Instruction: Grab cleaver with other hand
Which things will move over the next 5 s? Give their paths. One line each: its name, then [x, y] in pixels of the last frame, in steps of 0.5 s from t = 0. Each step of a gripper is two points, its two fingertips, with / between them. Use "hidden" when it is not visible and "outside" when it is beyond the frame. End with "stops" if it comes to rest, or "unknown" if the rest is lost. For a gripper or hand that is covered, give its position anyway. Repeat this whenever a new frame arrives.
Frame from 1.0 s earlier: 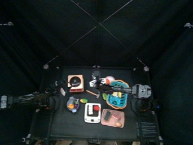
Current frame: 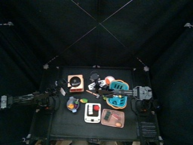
toy cleaver with dark handle: hidden hidden hidden [93, 90] [91, 97] [92, 100] [92, 98] [90, 99] [90, 102] stops
left gripper: [68, 82]/[71, 87] [68, 82]/[72, 87] [70, 83]/[73, 88] [72, 85]/[75, 90] [75, 90]/[75, 98] [74, 94]/[73, 101] [75, 94]/[74, 102] [76, 96]/[74, 104] [79, 96]/[77, 104] [82, 97]/[80, 105] [84, 97]/[82, 105]
right gripper: [95, 81]/[97, 81] [96, 83]/[98, 82] [95, 88]/[96, 87] [94, 92]/[95, 91] [94, 99]/[95, 98] [96, 102]/[96, 100] [96, 100]/[96, 98] [94, 101]/[95, 99] [94, 104]/[95, 102] stops

